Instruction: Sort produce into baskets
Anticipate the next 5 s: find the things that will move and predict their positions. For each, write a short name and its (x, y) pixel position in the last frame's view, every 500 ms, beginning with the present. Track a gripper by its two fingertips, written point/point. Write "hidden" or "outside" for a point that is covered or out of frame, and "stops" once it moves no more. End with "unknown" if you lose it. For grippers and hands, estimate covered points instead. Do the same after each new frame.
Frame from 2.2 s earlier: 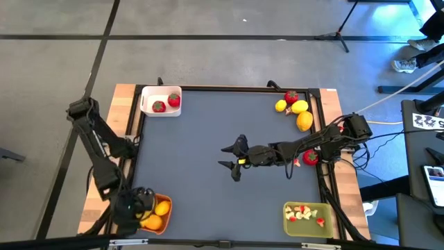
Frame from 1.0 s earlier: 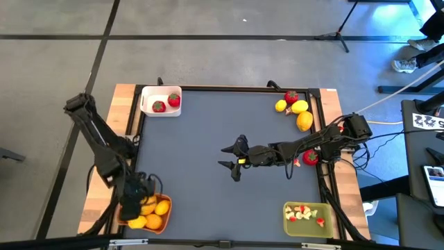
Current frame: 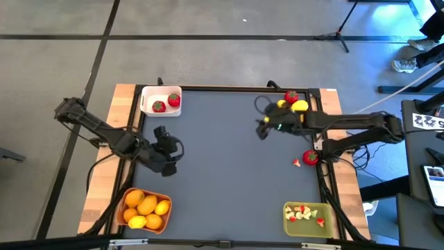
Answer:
small yellow lemon: (281, 106) hidden hidden hidden hidden (224, 138) (217, 150) (214, 156) (214, 160) (201, 161) (171, 193)
robot's left gripper: (180, 143)/(183, 155) (185, 144)/(189, 156) (185, 144)/(189, 156) (185, 142)/(189, 153) (185, 141)/(189, 153) (185, 142)/(190, 153) (196, 149)/(200, 160) (210, 150)/(212, 162) (215, 156)/(215, 165) (201, 157)/(201, 167) (172, 189)/(172, 197)
robot's right gripper: (255, 121)/(263, 113) (278, 104)/(287, 101) (276, 106)/(286, 104) (273, 106)/(282, 103) (272, 107)/(278, 105) (239, 125)/(244, 121) (219, 157)/(219, 149) (216, 162)/(215, 154) (216, 165)/(215, 156) (223, 169)/(220, 157) (224, 155)/(225, 143)

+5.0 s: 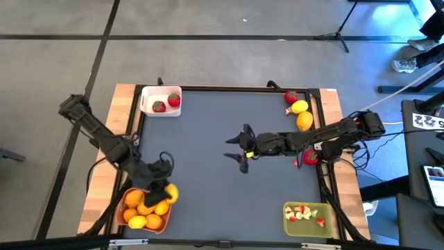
small yellow lemon: (171, 193) (164, 202) (161, 206) stops
robot's left gripper: (172, 189)/(172, 197) (156, 203)/(158, 211) (162, 200)/(164, 208) (161, 201)/(163, 212) (157, 197)/(159, 207) (180, 156)/(184, 166) (184, 151)/(188, 161) (186, 150)/(190, 161) (187, 152)/(192, 162) stops
robot's right gripper: (224, 155)/(225, 143) (223, 151)/(226, 140) (223, 151)/(226, 140) (223, 151)/(226, 140) (223, 152)/(226, 140) (225, 150)/(228, 139) (257, 120)/(266, 111) (283, 112)/(296, 105) (295, 115)/(309, 109) (299, 123)/(312, 116) (300, 125)/(310, 119)

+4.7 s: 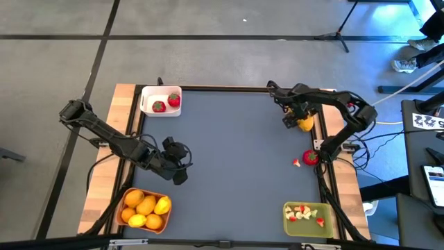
large orange citrus fruit: (305, 122) (305, 122) (294, 131) (263, 138) (252, 143) (242, 149) (234, 149) (228, 147) (224, 146) stops
robot's left gripper: (188, 153)/(193, 164) (189, 153)/(193, 164) (189, 153)/(192, 164) (189, 153)/(192, 164) (189, 153)/(192, 164) (194, 153)/(198, 164) (204, 144)/(208, 155) (213, 147)/(216, 159) stops
robot's right gripper: (299, 125)/(312, 118) (301, 125)/(309, 119) (289, 132)/(297, 126) (263, 143)/(269, 135) (247, 154)/(252, 145) (241, 156)/(245, 147) (234, 155)/(237, 145) (228, 153)/(230, 142) (227, 155)/(229, 144) stops

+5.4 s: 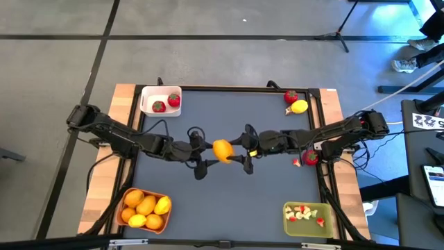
large orange citrus fruit: (223, 151) (223, 152) (221, 157) (217, 160) (193, 177) (157, 213) (153, 219) stops
robot's left gripper: (216, 147)/(219, 160) (217, 145)/(220, 163) (220, 149)/(221, 168) (218, 153)/(219, 168) (194, 168)/(193, 183) (156, 207)/(157, 218) (149, 212)/(154, 224) (152, 211)/(157, 223) (147, 208)/(151, 223) (151, 187)/(156, 200) (165, 171)/(170, 185)
robot's right gripper: (227, 158)/(228, 146) (227, 158)/(228, 146) (225, 163)/(225, 151) (226, 164)/(226, 150) (239, 163)/(239, 147) (237, 163)/(239, 148) (237, 161)/(240, 146) (237, 161)/(240, 146) (237, 161)/(240, 146) (237, 160)/(240, 146) (248, 141)/(256, 130)

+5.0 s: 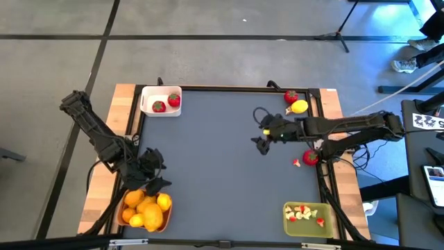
plump yellow lemon: (300, 107) (300, 107) (300, 107) (301, 107) (302, 106) (298, 112) (287, 120) (267, 126) (253, 130) (247, 134) (245, 134)
robot's left gripper: (166, 170)/(171, 184) (174, 153)/(180, 168) (175, 144)/(184, 158) (176, 141)/(185, 154) (176, 141)/(185, 154) (176, 141)/(185, 154) stops
robot's right gripper: (250, 139)/(258, 128) (280, 112)/(293, 105) (292, 106)/(304, 100) (292, 109)/(304, 103) (295, 110)/(303, 106) (296, 115)/(303, 110) (288, 125)/(294, 119) (270, 139)/(273, 132) (252, 133)/(261, 123) (240, 141)/(248, 130) (243, 142)/(248, 133)

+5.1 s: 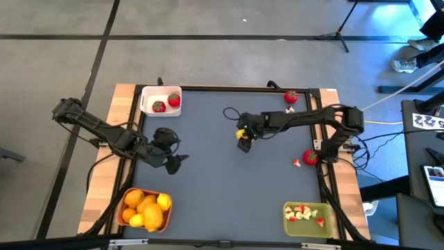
plump yellow lemon: (244, 134) (227, 143) (223, 143) (221, 143) (220, 146) (218, 146) (216, 146) (205, 147) (173, 183) (137, 203) (132, 204)
robot's left gripper: (180, 142)/(188, 156) (200, 140)/(208, 154) (212, 137)/(221, 147) (218, 139)/(225, 147) (216, 142)/(221, 151) (214, 143)/(218, 153) (212, 140)/(216, 150) (203, 141)/(206, 151) (175, 175)/(174, 185) (140, 196)/(141, 202) (129, 198)/(133, 207)
robot's right gripper: (239, 143)/(245, 133) (217, 152)/(220, 140) (214, 149)/(219, 136) (213, 153)/(216, 139) (216, 155)/(218, 141) (216, 158)/(218, 143) (213, 156)/(216, 140) (219, 161)/(221, 143) (225, 169)/(226, 152) stops

